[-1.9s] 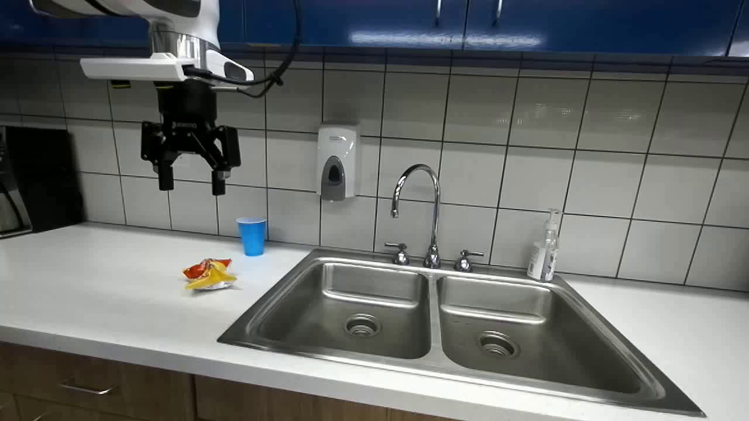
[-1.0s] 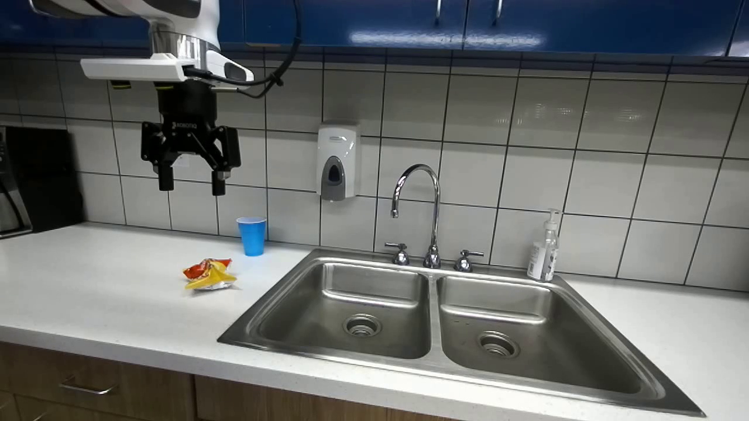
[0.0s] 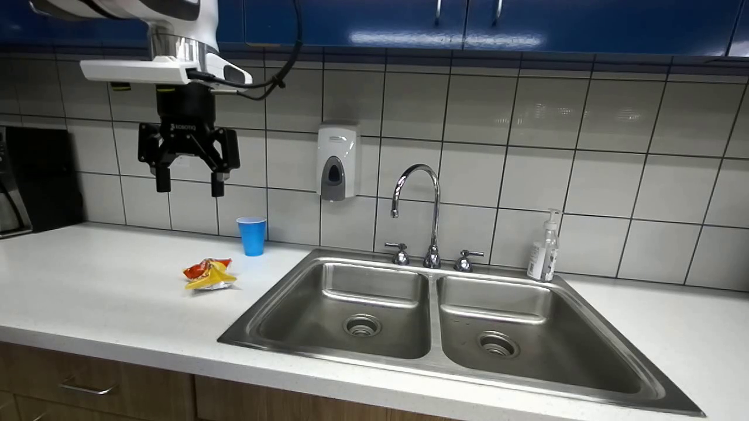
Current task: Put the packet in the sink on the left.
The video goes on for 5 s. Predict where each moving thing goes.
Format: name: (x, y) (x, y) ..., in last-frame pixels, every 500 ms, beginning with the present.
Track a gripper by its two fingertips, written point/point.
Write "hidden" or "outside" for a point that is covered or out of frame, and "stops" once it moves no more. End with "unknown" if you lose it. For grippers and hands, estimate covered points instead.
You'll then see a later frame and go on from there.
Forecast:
gripper: (218, 196)/(167, 193) (208, 198)/(151, 196) (198, 217)/(140, 216) (202, 229)/(148, 230) (208, 238)/(159, 240) (220, 248)/(175, 252) (229, 256)/(187, 260) (231, 264)/(191, 268) (233, 268)/(193, 272) (231, 269)/(193, 273) (223, 273)/(208, 275)

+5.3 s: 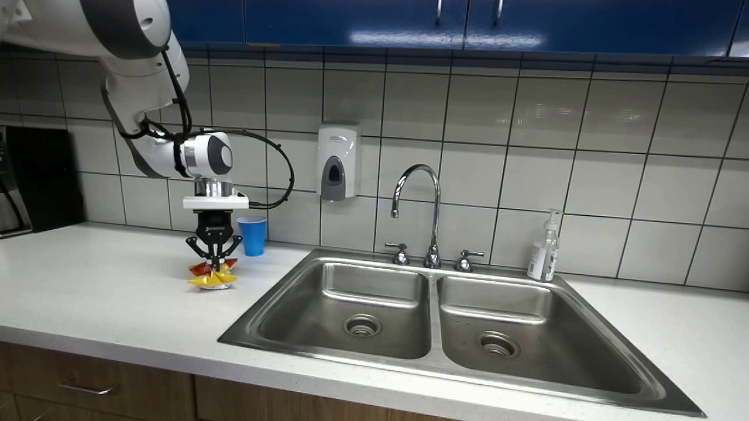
red and yellow snack packet: (213, 274) (216, 263) (218, 253) (228, 244) (253, 240) (280, 247) (306, 256) (321, 267) (325, 281) (327, 294) (327, 308)
gripper: (218, 274)/(215, 274) (216, 274)/(216, 274) (218, 263)/(217, 263) (230, 241)/(229, 241) (255, 238)/(254, 238) (285, 244)/(285, 244) (312, 256)/(311, 256) (326, 267)/(326, 267) (329, 282)/(328, 282) (330, 296)/(329, 296) (332, 308)/(331, 308)

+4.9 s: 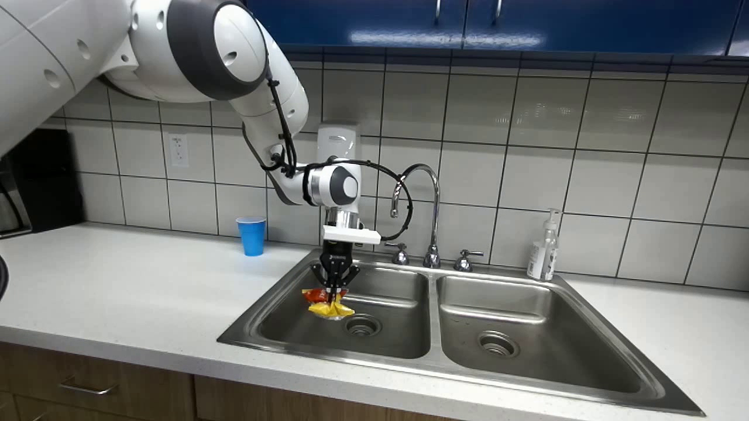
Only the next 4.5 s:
red and yellow snack packet: (328, 304) (325, 318) (325, 326) (324, 335) stops
gripper: (332, 304)/(332, 304) (330, 318)/(329, 318) (329, 327)/(329, 327) (328, 337)/(327, 337) (333, 338)/(321, 338) (342, 320)/(313, 320) (347, 295)/(316, 296) (342, 276)/(309, 276) (326, 265)/(288, 264) (314, 268)/(271, 266)

